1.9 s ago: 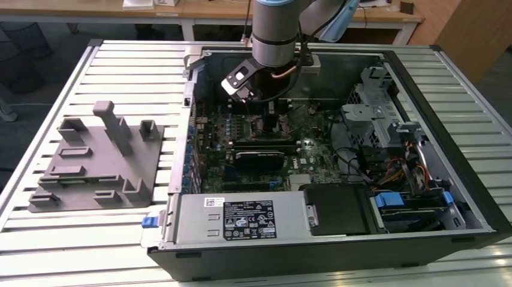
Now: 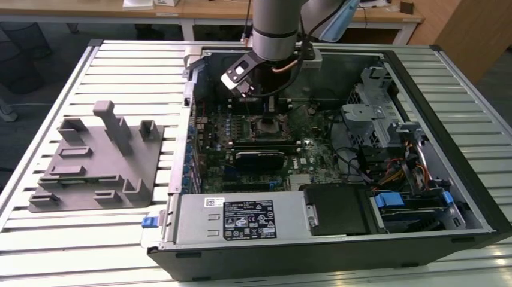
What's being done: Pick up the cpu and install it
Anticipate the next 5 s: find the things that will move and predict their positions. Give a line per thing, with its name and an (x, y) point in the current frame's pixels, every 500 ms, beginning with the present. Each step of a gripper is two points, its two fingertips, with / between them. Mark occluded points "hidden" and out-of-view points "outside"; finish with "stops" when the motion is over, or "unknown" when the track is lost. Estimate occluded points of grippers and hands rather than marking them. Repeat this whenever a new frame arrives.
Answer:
gripper: (266, 126)/(266, 126) (266, 125)/(266, 125) (266, 124)/(266, 124) (266, 123)/(266, 123) (267, 122)/(267, 122) (267, 121)/(267, 121) (267, 118)/(267, 118) (267, 115)/(267, 115) (268, 118)/(268, 118) (269, 119)/(269, 119) (271, 114)/(271, 114)

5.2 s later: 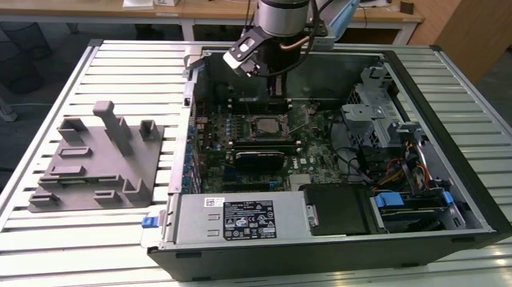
gripper: (271, 114)/(271, 114) (278, 114)/(278, 114) (282, 114)/(282, 114) (283, 115)/(283, 114) (286, 114)/(286, 114) (289, 114)/(289, 114) (293, 114)/(293, 114) (296, 114)/(296, 113) (298, 113)/(298, 113) stops

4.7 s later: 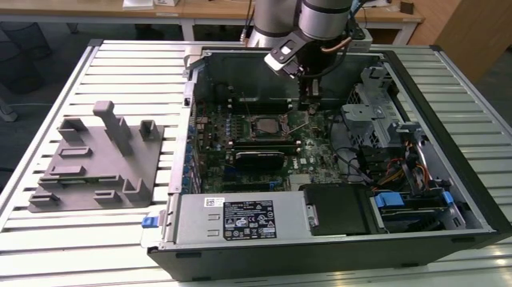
gripper: (301, 113)/(301, 113) (301, 113)/(301, 113) (301, 113)/(301, 113) (304, 113)/(304, 113) (307, 113)/(307, 113) (310, 113)/(310, 113) (312, 113)/(312, 113) (314, 113)/(314, 113) (314, 115)/(314, 115) (312, 117)/(312, 117) (307, 117)/(307, 117)

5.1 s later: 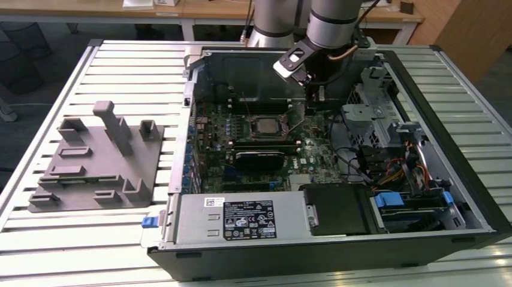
metal CPU socket retention bracket: (294, 115) (292, 114) (289, 113) (285, 112) (281, 112) (276, 115) (273, 118) (271, 120) (269, 123) stops
gripper: (306, 117)/(306, 117) (303, 117)/(303, 117) (299, 117)/(299, 117) (295, 118)/(295, 117) (290, 118)/(290, 118) (286, 118)/(286, 118) (280, 120)/(280, 120) (273, 121)/(273, 121) (267, 122)/(267, 122) (263, 124)/(263, 123) (259, 125)/(259, 125)

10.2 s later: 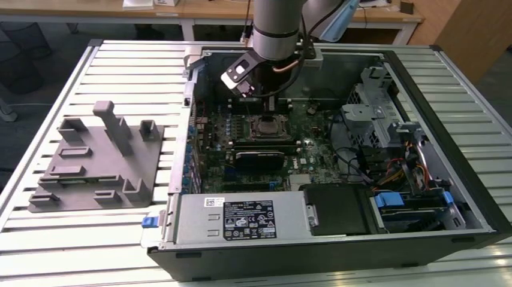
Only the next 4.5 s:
gripper: (266, 124)/(266, 124) (266, 124)/(266, 124) (268, 124)/(268, 124) (270, 124)/(270, 123) (270, 122)/(270, 122) (270, 118)/(270, 118) (271, 115)/(271, 115) stops

